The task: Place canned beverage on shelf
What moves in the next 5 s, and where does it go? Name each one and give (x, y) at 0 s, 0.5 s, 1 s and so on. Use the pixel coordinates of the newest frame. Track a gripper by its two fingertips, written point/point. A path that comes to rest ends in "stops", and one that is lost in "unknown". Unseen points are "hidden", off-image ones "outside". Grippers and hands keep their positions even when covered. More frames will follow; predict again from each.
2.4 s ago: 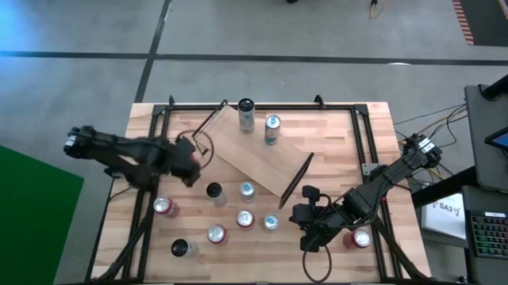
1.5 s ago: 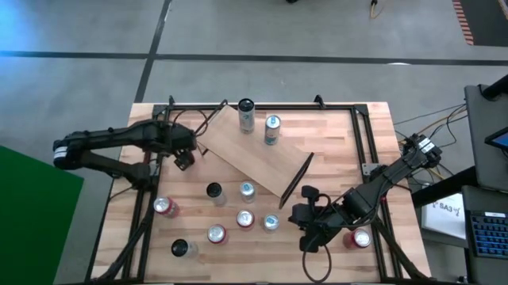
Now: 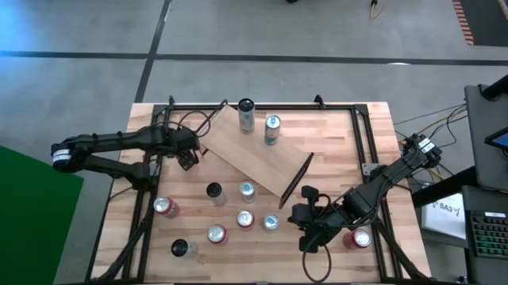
red soda can: (191, 154) hidden hidden (191, 154) (191, 154) hidden hidden hidden hidden (194, 154) (223, 169)
robot's left gripper: (176, 145)/(186, 156) (177, 144)/(187, 156) (178, 143)/(188, 155) (177, 142)/(187, 154) (177, 145)/(187, 156) (177, 146)/(187, 156) (174, 148)/(183, 158) (172, 146)/(182, 156) (168, 139)/(178, 150) (178, 137)/(185, 150) (223, 157)/(225, 175)
robot's right gripper: (288, 220)/(288, 220) (288, 220)/(288, 220) (288, 220)/(288, 220) (288, 221)/(288, 221) (288, 221)/(288, 221) (288, 221)/(288, 221) (288, 221)/(288, 221) (288, 220)/(288, 220) (288, 220)/(288, 220) (281, 203)/(281, 203) (274, 195)/(274, 195)

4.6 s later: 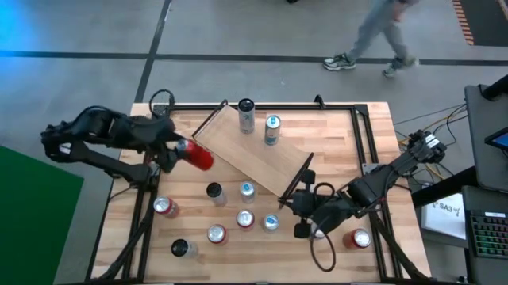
red soda can: (194, 154) (230, 172) (254, 184) (260, 185) (260, 186) (250, 193) (228, 210) stops
robot's left gripper: (186, 141)/(192, 154) (231, 161)/(232, 180) (251, 171)/(251, 190) (256, 173)/(256, 192) (259, 170)/(259, 190) (262, 170)/(263, 188) (241, 170)/(242, 182) (226, 194)/(227, 205) (222, 207)/(224, 218) stops
robot's right gripper: (278, 200)/(278, 200) (273, 193)/(273, 193) (279, 188)/(279, 188) (277, 196)/(278, 186) (272, 201)/(273, 177) (270, 201)/(271, 177) (273, 204)/(275, 180) (274, 207)/(275, 184) (275, 212)/(276, 188) stops

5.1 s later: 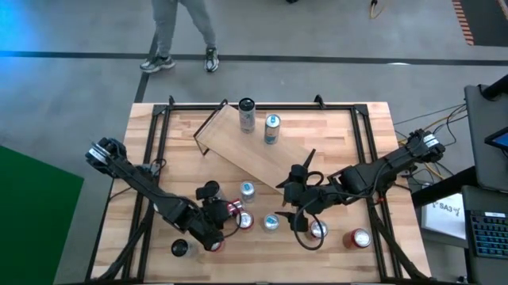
robot's left gripper: (226, 208)/(227, 217) (224, 206)/(227, 222) (223, 206)/(226, 223) (222, 209)/(224, 225) (219, 210)/(219, 220) (220, 216)/(220, 219) (220, 216)/(221, 228) (223, 210)/(225, 223) (225, 207)/(227, 220) (221, 205)/(224, 220) (213, 203)/(215, 219)

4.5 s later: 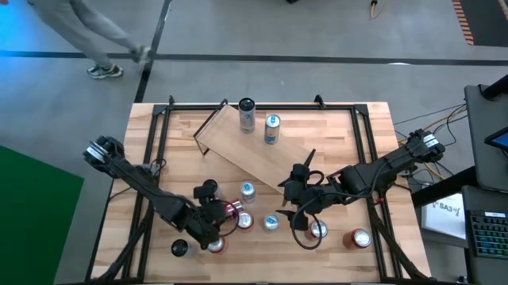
robot's right gripper: (276, 210)/(278, 187) (275, 207)/(277, 184) (273, 202)/(277, 179) (273, 200)/(276, 177) (275, 199)/(278, 177) (285, 199)/(288, 177) (298, 199)/(301, 177) (297, 200)/(300, 178) stops

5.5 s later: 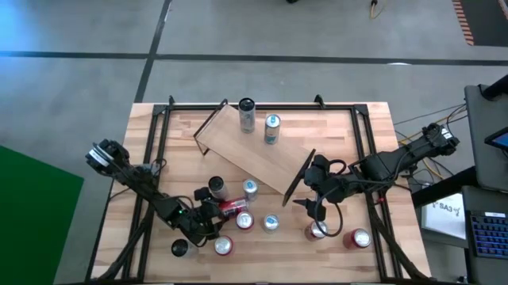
red soda can: (233, 207) (231, 207) (228, 206) (220, 203) (225, 202) (227, 197) (229, 192) (230, 188) (243, 187) (257, 188) (261, 193)
robot's left gripper: (225, 203)/(229, 220) (224, 203)/(228, 218) (219, 200)/(222, 216) (210, 196)/(212, 214) (216, 191)/(216, 211) (221, 183)/(223, 202) (222, 178)/(225, 197) (223, 178)/(225, 197) (221, 171)/(224, 195) (226, 182)/(228, 209) (240, 178)/(241, 205)
robot's right gripper: (293, 201)/(297, 179) (293, 201)/(297, 179) (293, 201)/(296, 179) (277, 204)/(279, 181) (254, 207)/(253, 182) (240, 205)/(238, 181) (237, 200)/(234, 176) (234, 196)/(231, 178) (251, 192)/(249, 175) (259, 199)/(257, 180) (262, 205)/(258, 184)

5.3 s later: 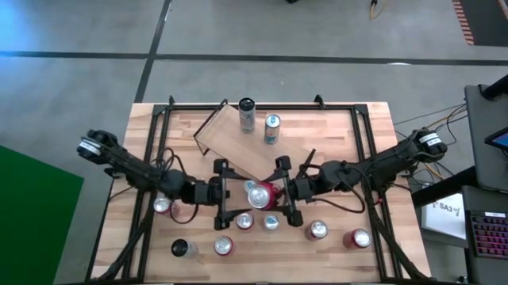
red soda can: (264, 196) (262, 196) (260, 195) (257, 187) (256, 182) (256, 183) (256, 182) (256, 182) (257, 180) (265, 169) (279, 156)
robot's left gripper: (252, 181)/(252, 209) (265, 184)/(264, 213) (266, 186)/(265, 209) (258, 173)/(260, 194) (257, 170)/(260, 191) (257, 172)/(260, 193) (257, 171)/(260, 192) (257, 171)/(260, 193) (251, 164)/(255, 191) (237, 161)/(240, 188) (231, 157)/(233, 183)
robot's right gripper: (260, 206)/(256, 185) (259, 207)/(255, 186) (259, 208)/(254, 183) (259, 194)/(259, 169) (252, 196)/(252, 172) (251, 192)/(251, 173) (251, 192)/(251, 173) (251, 191)/(251, 172) (253, 190)/(253, 171) (261, 178)/(262, 161) (275, 165)/(278, 149)

